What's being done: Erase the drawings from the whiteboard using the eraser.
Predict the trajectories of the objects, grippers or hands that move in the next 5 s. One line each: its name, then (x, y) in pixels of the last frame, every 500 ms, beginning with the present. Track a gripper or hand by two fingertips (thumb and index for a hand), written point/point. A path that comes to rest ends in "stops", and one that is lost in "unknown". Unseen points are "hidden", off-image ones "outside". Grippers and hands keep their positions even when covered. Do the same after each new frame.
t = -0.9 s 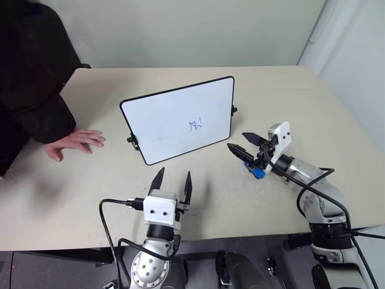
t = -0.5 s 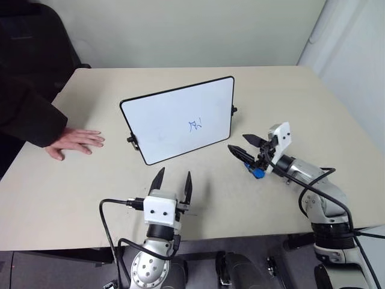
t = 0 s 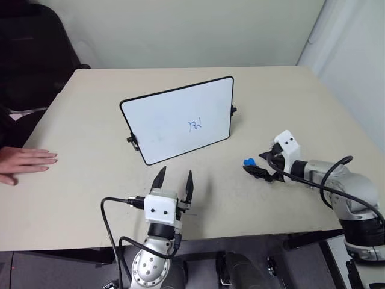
blue eraser: (254, 169) (254, 169) (254, 168) (242, 162) (207, 137) (190, 132) (189, 136) (190, 127) (194, 119) (193, 125) (192, 135)
right gripper: (243, 167)/(259, 155) (240, 172)/(256, 161) (247, 173)/(256, 166) (239, 166)/(247, 160) (203, 141)/(212, 136) (186, 136)/(194, 131) (185, 140)/(193, 134) (187, 131)/(195, 125) (190, 123)/(198, 118) (189, 129)/(197, 124) (189, 139)/(196, 133)
human hand: (14, 184)/(48, 168) (0, 190)/(38, 172) (0, 191)/(35, 173) (0, 192)/(34, 174) (0, 193)/(32, 174) (0, 193)/(30, 176) (0, 194)/(29, 177) (0, 194)/(27, 177) (0, 195)/(26, 178) (0, 196)/(24, 179) (0, 196)/(23, 180)

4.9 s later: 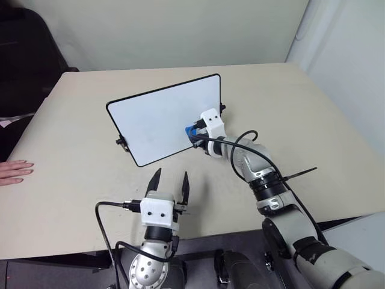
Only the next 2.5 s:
blue eraser: (192, 134) (190, 139) (193, 117) (195, 127) (208, 137) (237, 139)
right gripper: (189, 138)/(197, 132) (188, 143)/(195, 137) (189, 121)/(197, 116) (192, 132)/(200, 126) (205, 141)/(212, 135) (233, 144)/(241, 137)
human hand: (0, 196)/(23, 180) (0, 197)/(22, 181) (0, 198)/(15, 182) (0, 198)/(14, 182) (0, 197)/(15, 181) (0, 196)/(19, 179)

